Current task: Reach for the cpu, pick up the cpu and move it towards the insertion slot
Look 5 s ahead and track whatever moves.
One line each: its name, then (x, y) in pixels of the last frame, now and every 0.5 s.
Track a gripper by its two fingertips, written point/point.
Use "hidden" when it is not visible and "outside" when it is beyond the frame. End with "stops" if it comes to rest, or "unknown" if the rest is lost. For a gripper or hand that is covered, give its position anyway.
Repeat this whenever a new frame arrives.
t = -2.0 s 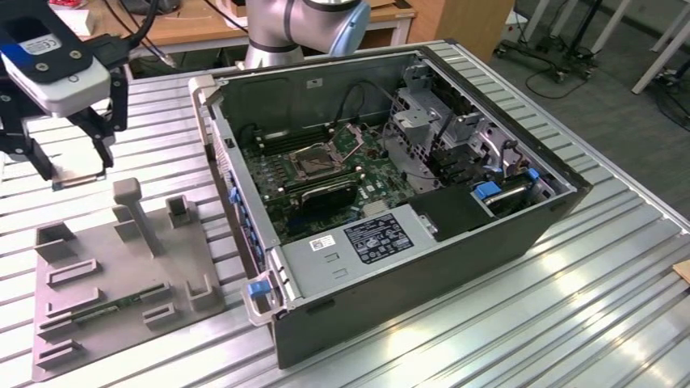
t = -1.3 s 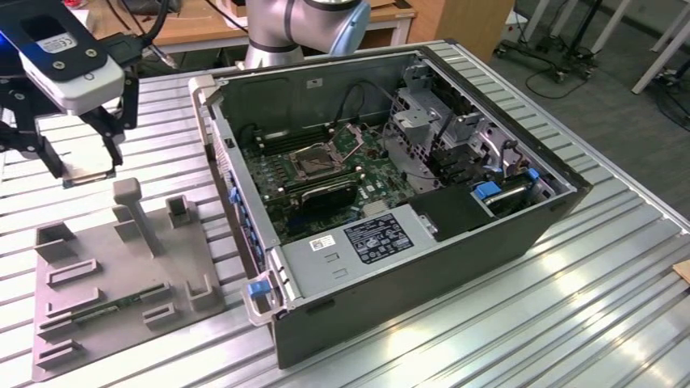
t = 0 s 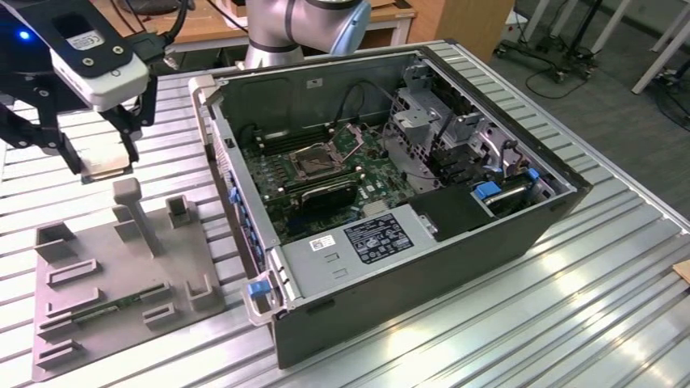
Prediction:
silver square CPU: (103, 162) (111, 160) (118, 159) (125, 158) (132, 156) (139, 155) (140, 155) (142, 154) (148, 153) (157, 151) (166, 149)
black two-finger gripper: (77, 170)/(135, 158) (84, 169)/(141, 157) (91, 167)/(147, 156) (98, 166)/(154, 155) (105, 164)/(160, 153) (112, 163)/(167, 152) (113, 163)/(168, 152) (115, 163)/(170, 151) (121, 162)/(176, 150) (131, 160)/(184, 148) (141, 158)/(193, 146)

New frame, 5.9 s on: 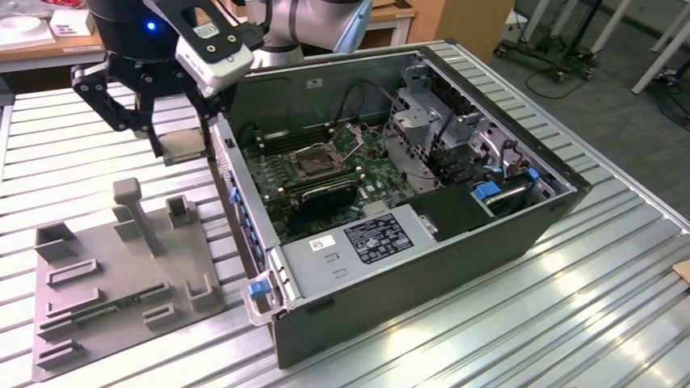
silver square CPU: (183, 145) (193, 144) (202, 142) (211, 140) (221, 138) (229, 136) (238, 134) (246, 132) (254, 130) (260, 129) (266, 128)
black two-finger gripper: (158, 154)/(209, 143) (168, 152)/(218, 141) (178, 150)/(227, 139) (187, 148)/(236, 137) (197, 146)/(245, 134) (206, 144)/(254, 133) (216, 142)/(262, 131) (225, 140)/(270, 129) (233, 139)/(277, 128) (239, 137)/(282, 127) (246, 136)/(288, 126)

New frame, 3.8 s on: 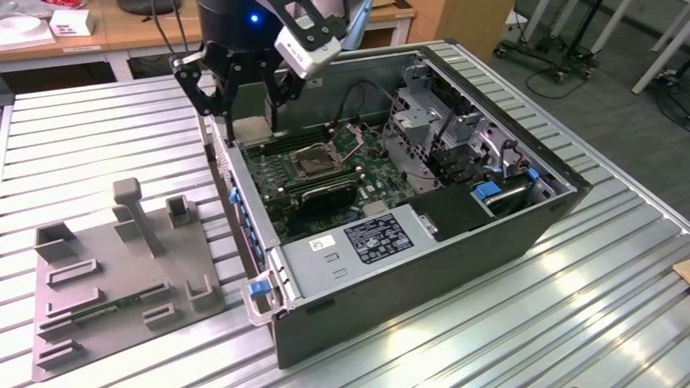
silver square CPU: (251, 130) (257, 129) (264, 128) (268, 127) (273, 126) (275, 126) (276, 126) (278, 125) stops
black two-finger gripper: (231, 139)/(275, 128) (237, 138)/(280, 127) (243, 137)/(286, 127) (248, 136)/(290, 126) (252, 135)/(294, 125) (255, 134)/(296, 124) (257, 134)/(298, 124) stops

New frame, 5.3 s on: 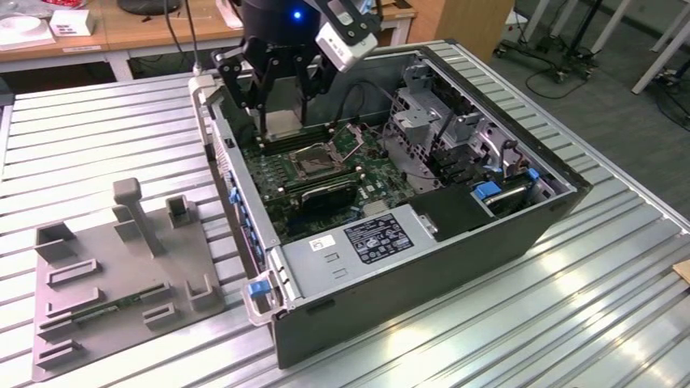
silver square CPU: (282, 123) (284, 123) (285, 122) (287, 122) (288, 122) (289, 121) (291, 121) (292, 120) (296, 119) (302, 119) (306, 118)
black two-finger gripper: (263, 131)/(303, 122) (264, 131)/(304, 121) (266, 130)/(306, 121) (267, 130)/(307, 120) (269, 129)/(309, 120) (270, 129)/(310, 120) (272, 129)/(311, 119) (274, 128)/(313, 119) (277, 128)/(316, 118) (284, 127)/(322, 117) (288, 126)/(326, 116)

